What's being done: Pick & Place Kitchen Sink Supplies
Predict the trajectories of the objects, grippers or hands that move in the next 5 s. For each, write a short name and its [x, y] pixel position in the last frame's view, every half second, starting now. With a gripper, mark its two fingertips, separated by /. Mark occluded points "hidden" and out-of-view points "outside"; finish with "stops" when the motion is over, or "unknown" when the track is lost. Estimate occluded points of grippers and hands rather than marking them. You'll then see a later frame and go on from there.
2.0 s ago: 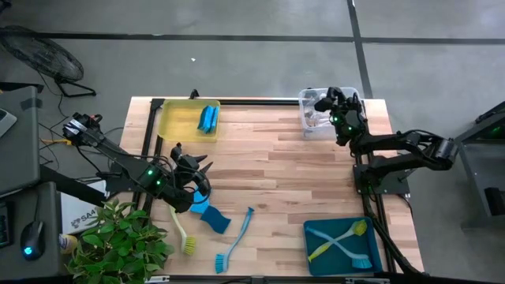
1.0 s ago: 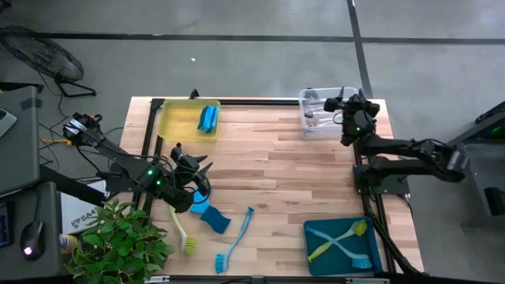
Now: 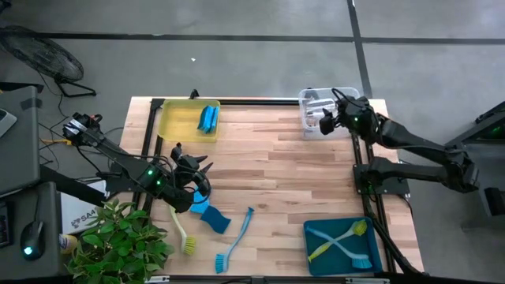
robot's left gripper: [208, 156]/[213, 162] [210, 160]/[214, 166] [218, 172]/[222, 178] [229, 195]/[231, 202] [233, 218]/[233, 225] [237, 223]/[238, 229] [237, 221]/[239, 227] [241, 226]/[243, 232] [238, 224]/[242, 230] [236, 231]/[240, 236] [232, 233]/[236, 239]
robot's right gripper: [323, 108]/[335, 102] [312, 130]/[320, 120] [310, 135]/[318, 124] [309, 141]/[317, 130] [311, 143]/[319, 132] [311, 145]/[319, 134] [311, 148]/[318, 137] stops

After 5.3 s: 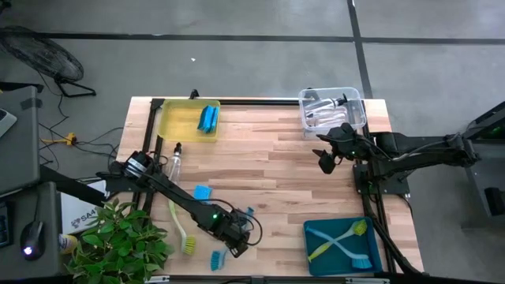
blue dish brush: [230, 242] [227, 240] [228, 238] [236, 232] [253, 215] [264, 199] [272, 185] [268, 184] [262, 183] [263, 183] [265, 185]
robot's left gripper: [232, 234]/[236, 240] [231, 237]/[234, 242] [231, 238]/[232, 239] [240, 232]/[241, 234] [260, 211]/[260, 213] [269, 184]/[269, 186] [269, 179]/[269, 181] [265, 179]/[266, 181] [261, 179]/[261, 181] [265, 188]/[265, 190] [270, 190]/[269, 192]
robot's right gripper: [312, 150]/[320, 139] [309, 159]/[316, 148] [303, 161]/[309, 150] [301, 166]/[306, 154] [300, 171]/[304, 158] [297, 181]/[302, 167] [289, 190]/[293, 176] [281, 192]/[287, 177] [277, 193]/[280, 178] [273, 191]/[273, 175] [274, 191]/[273, 174]

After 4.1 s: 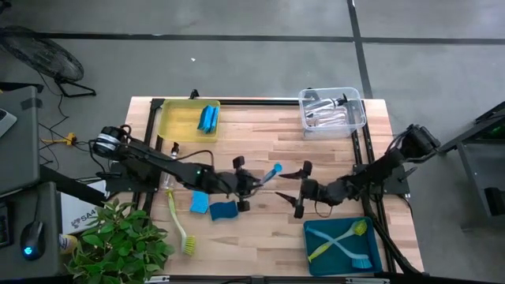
blue dish brush: [260, 182] [263, 184] [266, 185] [267, 186] [267, 186] [267, 187] [267, 188] [268, 186] [268, 185] [268, 185] [273, 179]
robot's left gripper: [262, 182]/[263, 184] [266, 188]/[266, 191] [270, 189]/[270, 192] [271, 190]/[270, 192] [271, 190]/[270, 192] [271, 190]/[270, 192] [271, 190]/[270, 192] [271, 189]/[270, 194] [270, 189]/[269, 194] [271, 183]/[269, 196] [262, 175]/[262, 190]
robot's right gripper: [275, 192]/[279, 176] [274, 191]/[273, 175] [274, 191]/[272, 174] [274, 191]/[272, 174] [271, 191]/[269, 175] [270, 188]/[269, 178] [270, 185]/[269, 181] stops

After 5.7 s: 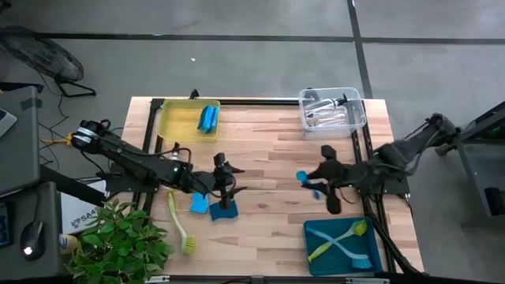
blue dish brush: [309, 185] [332, 209] [342, 238] [346, 245] [347, 248] stops
robot's left gripper: [245, 172]/[247, 186] [245, 172]/[247, 187] [244, 172]/[247, 187] [245, 174]/[247, 188] [244, 174]/[247, 188] [244, 174]/[247, 188] [244, 174]/[247, 188] [244, 175]/[246, 189] [233, 179]/[236, 192] [221, 192]/[223, 205] [214, 198]/[217, 210]
robot's right gripper: [301, 185]/[301, 180] [317, 211]/[317, 206] [319, 229]/[321, 225] [323, 234]/[324, 231] [325, 237]/[327, 234] [323, 242]/[325, 239] [321, 242]/[323, 236] [324, 244]/[326, 236] [323, 237]/[325, 229] [323, 234]/[324, 226] [323, 234]/[324, 225]

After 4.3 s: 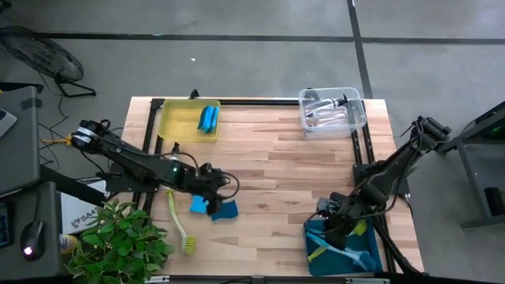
dark blue scouring sponge: [223, 211] [223, 211] [223, 211] [223, 211] [228, 206] [242, 193] [251, 185] [253, 184] [245, 166] [231, 136] [211, 114]
robot's left gripper: [224, 185]/[227, 197] [215, 198]/[217, 210] [214, 202]/[216, 211] [214, 203]/[215, 210] [215, 206]/[216, 206] [235, 184]/[235, 184] [242, 183]/[242, 183] [244, 182]/[244, 182] [245, 170]/[245, 170] [231, 137]/[231, 137] [200, 118]/[200, 118]
robot's right gripper: [323, 234]/[324, 226] [324, 234]/[324, 226] [323, 234]/[324, 225] [321, 232]/[321, 223] [308, 220]/[309, 210] [292, 211]/[295, 201] [271, 199]/[275, 191] [263, 191]/[267, 183] [266, 183]/[270, 175] [283, 186]/[287, 178] [286, 191]/[290, 183]

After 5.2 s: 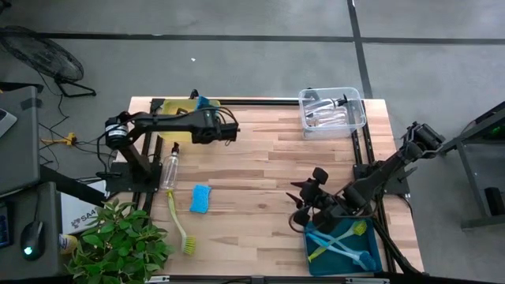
dark blue scouring sponge: [201, 108] [198, 110] [196, 111] hidden [193, 120] [193, 120] hidden [196, 120] stops
robot's left gripper: [196, 115]/[196, 115] [192, 115]/[192, 115] [195, 116]/[195, 117] [194, 116]/[198, 119] [194, 115]/[199, 119] [205, 113]/[210, 118] [209, 120]/[214, 125] [191, 141]/[199, 145] [178, 144]/[193, 148] [171, 149]/[184, 152] [169, 149]/[182, 152]

